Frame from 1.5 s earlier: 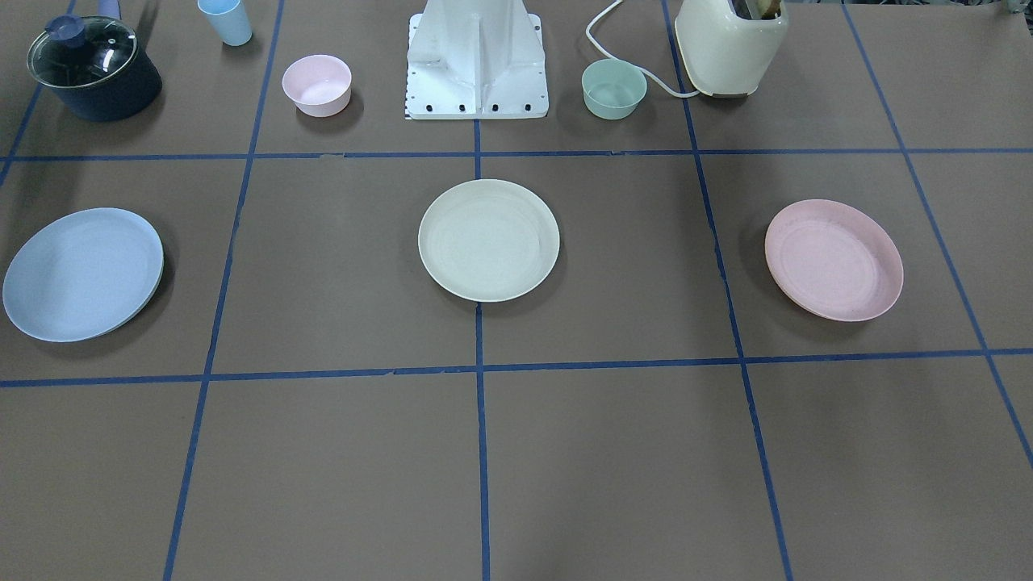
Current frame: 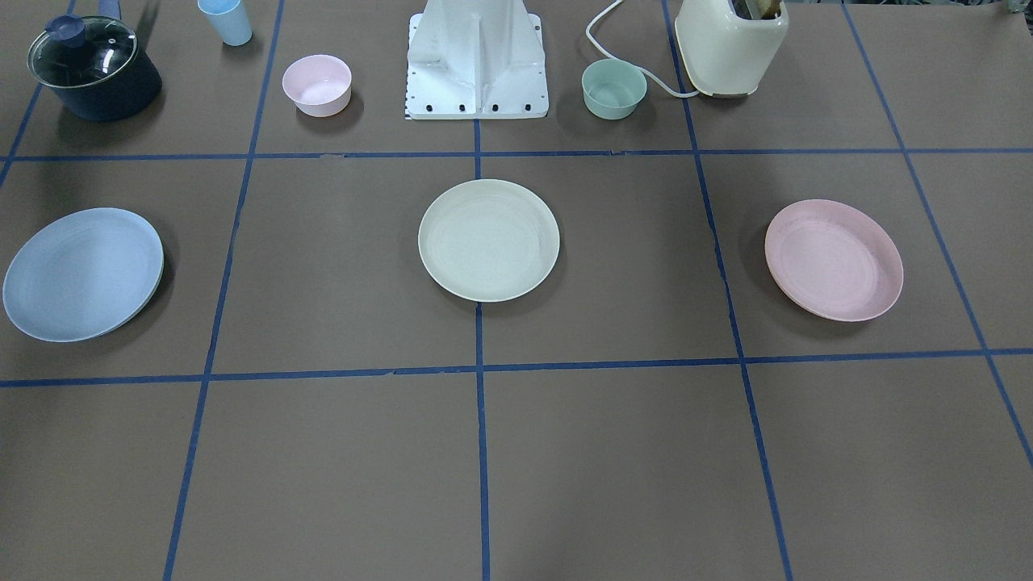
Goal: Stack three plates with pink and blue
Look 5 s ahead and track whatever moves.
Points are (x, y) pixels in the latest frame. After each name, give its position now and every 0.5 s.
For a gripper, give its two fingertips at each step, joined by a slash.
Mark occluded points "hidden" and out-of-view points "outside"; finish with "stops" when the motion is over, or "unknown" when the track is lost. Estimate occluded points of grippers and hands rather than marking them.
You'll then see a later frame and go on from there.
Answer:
pink plate: (834, 260) (834, 260) (834, 260) (832, 259) (819, 252) (806, 246) (756, 236) (670, 230) (570, 229) (497, 230) (489, 237)
robot's left gripper: outside outside/(984, 264) (930, 294)/(877, 282) (927, 273)/(879, 263) (900, 270)/(889, 268) (884, 263)/(882, 262) (840, 246)/(839, 245) (720, 239)/(718, 239) (602, 218)/(600, 218) (571, 229)/(568, 229) (592, 229)/(559, 224)

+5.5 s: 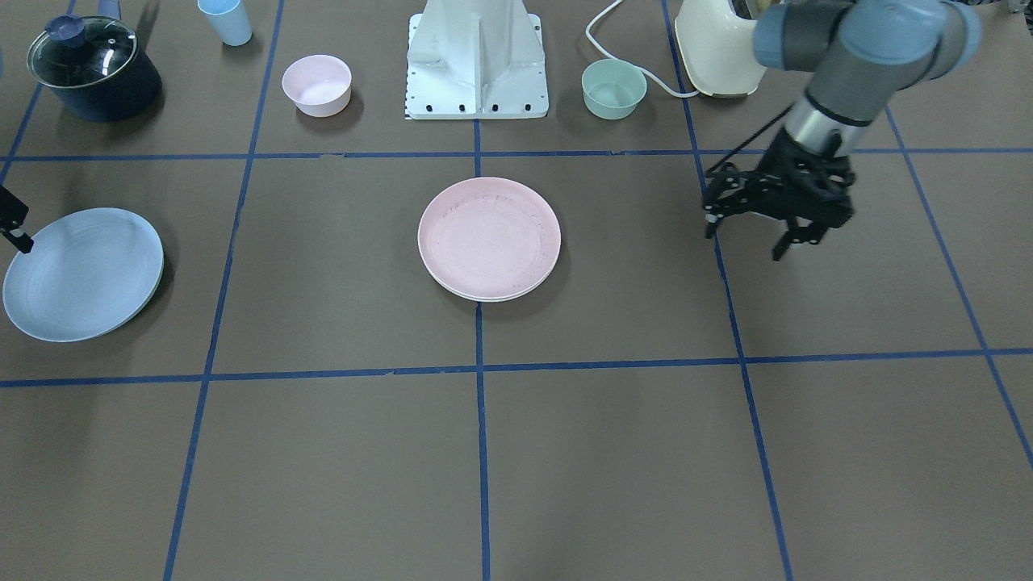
blue plate: (84, 274) (84, 274) (84, 274) (101, 275) (149, 283) (249, 289) (377, 253) (473, 229) (484, 234) stops
robot's left gripper: (764, 253)/(705, 233) (898, 263)/(831, 239) (906, 262)/(837, 238) (906, 262)/(837, 238) (914, 262)/(845, 239) (1019, 246)/(946, 232) outside outside outside outside outside
robot's right gripper: (29, 250)/outside (50, 258)/outside (40, 265)/outside (29, 274)/(19, 276) (64, 300)/(61, 300) (171, 291)/(168, 291) (337, 249)/(334, 250) (404, 221)/(401, 221) (428, 218)/(409, 221) (424, 237)/(365, 242) (271, 280)/(198, 294)

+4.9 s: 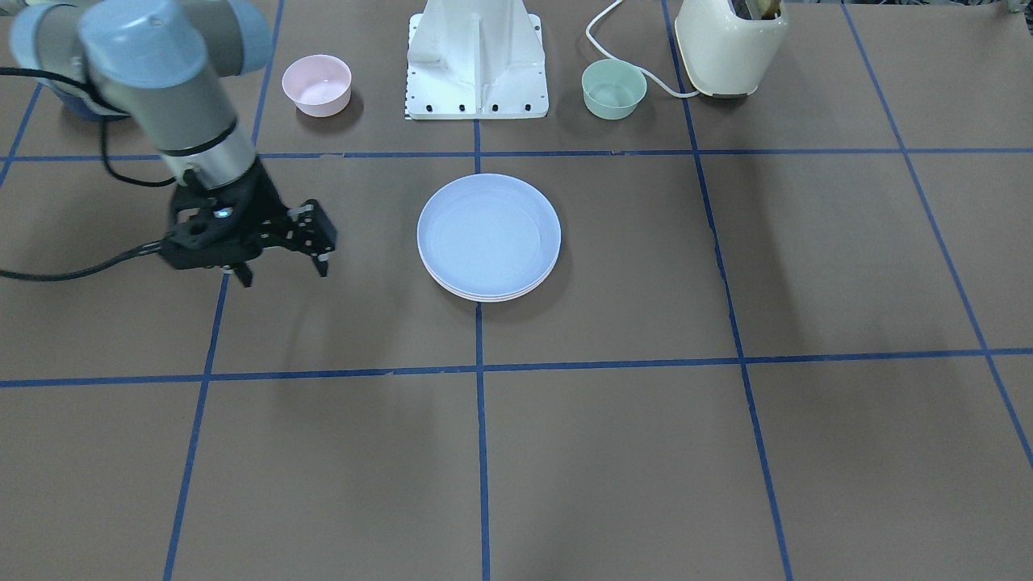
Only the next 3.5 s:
robot's right gripper: (311, 273)/(242, 284) (44, 307)/outside outside outside outside stops

